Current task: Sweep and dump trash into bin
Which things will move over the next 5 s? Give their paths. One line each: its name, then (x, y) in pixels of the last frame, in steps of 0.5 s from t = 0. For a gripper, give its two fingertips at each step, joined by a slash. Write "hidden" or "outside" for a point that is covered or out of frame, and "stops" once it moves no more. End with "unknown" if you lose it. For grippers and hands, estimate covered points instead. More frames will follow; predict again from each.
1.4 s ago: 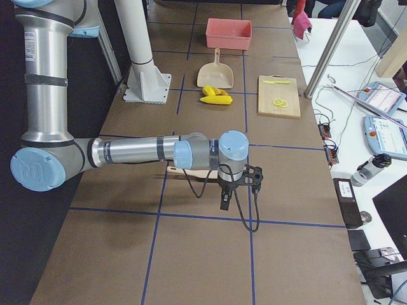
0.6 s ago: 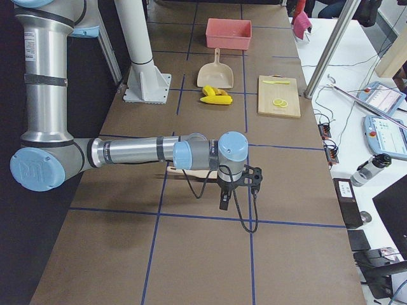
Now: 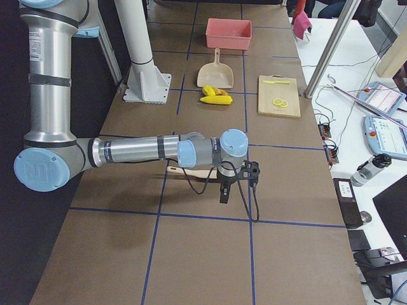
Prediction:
beige hand brush with black bristles: (200, 175) (200, 175) (200, 175) (200, 175) (200, 175) (200, 175) (200, 175) (207, 160) (213, 144) (215, 130) (217, 115)
robot's left gripper: outside outside outside outside/(227, 2) (228, 18)/(222, 21) (230, 34)/(221, 38) (226, 48)/(215, 51) (227, 52)/(214, 54) (225, 56)/(212, 57) (223, 59)/(211, 59) (220, 60)/(214, 60)
robot's right gripper: (225, 180)/(223, 200) (209, 173)/(208, 192) (197, 156)/(194, 173) (191, 158)/(187, 174) (187, 159)/(184, 175) (184, 163)/(181, 178) (183, 166)/(181, 178) (183, 165)/(182, 170) (194, 141)/(194, 146) (202, 121)/(203, 125) (200, 113)/(200, 117)

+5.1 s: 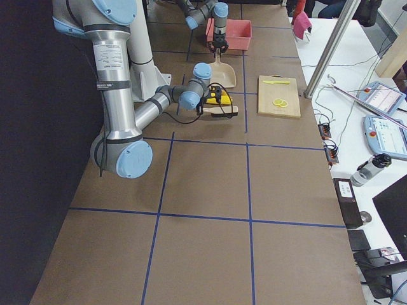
beige hand brush with black bristles: (218, 111) (214, 110) (211, 109) (207, 107) (207, 107) (207, 107) (207, 105) (209, 101) (210, 96) (212, 93) (215, 92)
beige dustpan: (218, 72) (219, 72) (220, 72) (221, 72) (221, 72) (222, 72) (219, 74) (217, 77) (218, 83) stops
yellow toy corn cob: (217, 100) (217, 100) (217, 100) (217, 100) (217, 100) (217, 100) (217, 100) (218, 98) (221, 93) (223, 90) (225, 88)
orange-brown toy ginger piece: (220, 92) (220, 92) (221, 92) (221, 92) (221, 92) (221, 92) (221, 93) (222, 92) (223, 87) (224, 85) (226, 84)
robot's left gripper: (219, 60)/(215, 60) (220, 59)/(216, 59) (220, 60)/(215, 60) (222, 60)/(217, 60) (224, 59)/(219, 59) (224, 58)/(219, 58) (220, 59)/(216, 60) (217, 63)/(213, 64) (217, 69)/(213, 70) (217, 71)/(212, 72) (217, 74)/(213, 74)
robot's right gripper: (199, 111)/(199, 115) (196, 107)/(196, 111) (191, 105)/(191, 108) (188, 105)/(188, 108) (186, 105)/(186, 108) (187, 105)/(187, 108) (188, 103)/(188, 107) (190, 101)/(189, 104) (191, 94)/(191, 97) (192, 91)/(192, 94) (194, 91)/(194, 94)

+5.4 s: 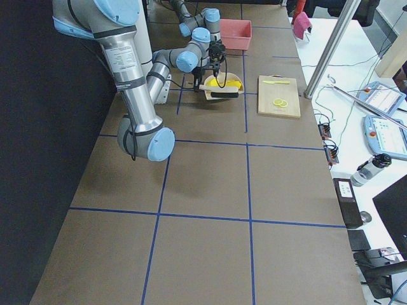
beige hand brush with black bristles: (219, 91) (224, 108) (228, 125) (231, 135) (230, 138) (230, 141) (229, 139) stops
beige dustpan: (222, 82) (231, 56) (239, 29) (243, 14) (241, 9) (239, 5) (238, 6) (233, 18) (227, 32) (222, 46) (218, 59)
yellow toy corn cob: (228, 85) (235, 59) (241, 33) (241, 20) (235, 19) (228, 19) (233, 33) stops
yellow lumpy toy vegetable: (214, 83) (222, 57) (229, 32) (232, 19) (229, 19) (226, 18) hidden hidden hidden hidden hidden
orange-brown toy ginger piece: (228, 82) (234, 56) (240, 30) (242, 17) (238, 17) (235, 18) hidden hidden hidden hidden hidden
robot's left gripper: (219, 71)/(214, 72) (225, 52)/(221, 54) (232, 24)/(228, 25) (230, 1)/(226, 2) outside outside outside outside (238, 6)/(233, 8) (228, 31)/(224, 32) (221, 49)/(216, 48)
robot's right gripper: (197, 89)/(197, 92) (204, 104)/(203, 107) (208, 126)/(208, 130) (208, 137)/(208, 141) (208, 141)/(208, 145) (208, 141)/(208, 145) (207, 139)/(207, 143) stops

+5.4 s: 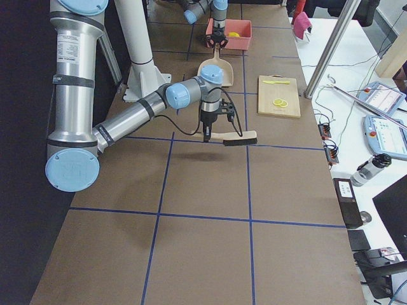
beige hand brush with black bristles: (228, 137) (229, 138) (230, 139) (230, 140) (227, 146) (219, 163) (212, 174) (206, 180) (202, 180) stops
robot's left gripper: (219, 55)/(214, 55) (218, 58)/(213, 57) (220, 57)/(215, 57) (225, 53)/(212, 53) (231, 42)/(218, 45) (237, 28)/(227, 34) (237, 22)/(230, 28) (236, 21)/(230, 27) (237, 22)/(230, 28) (237, 22)/(230, 28) (239, 16)/(233, 22)
robot's right gripper: (206, 138)/(206, 142) (208, 140)/(209, 144) (209, 140)/(209, 145) (209, 139)/(209, 143) (206, 145)/(206, 149) (197, 163)/(197, 168) (190, 175)/(190, 180) (186, 177)/(186, 182) (182, 177)/(182, 182) (183, 173)/(182, 185) (194, 164)/(193, 182)

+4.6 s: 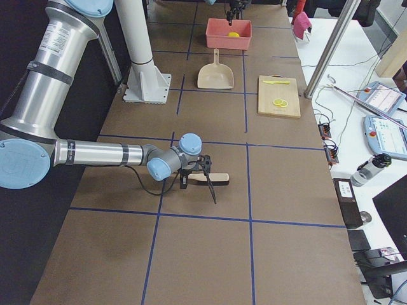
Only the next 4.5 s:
robot's left gripper: (237, 22)/(230, 28) (239, 14)/(234, 20) (238, 4)/(236, 8) outside/(233, 5) outside/(232, 5) stops
robot's right gripper: (183, 171)/(183, 185) (196, 165)/(194, 184) (202, 176)/(202, 196) (208, 186)/(209, 207) (202, 194)/(202, 216) (204, 194)/(204, 216) (208, 195)/(208, 217) (213, 193)/(213, 214) (213, 195)/(214, 217) (214, 196)/(215, 217)

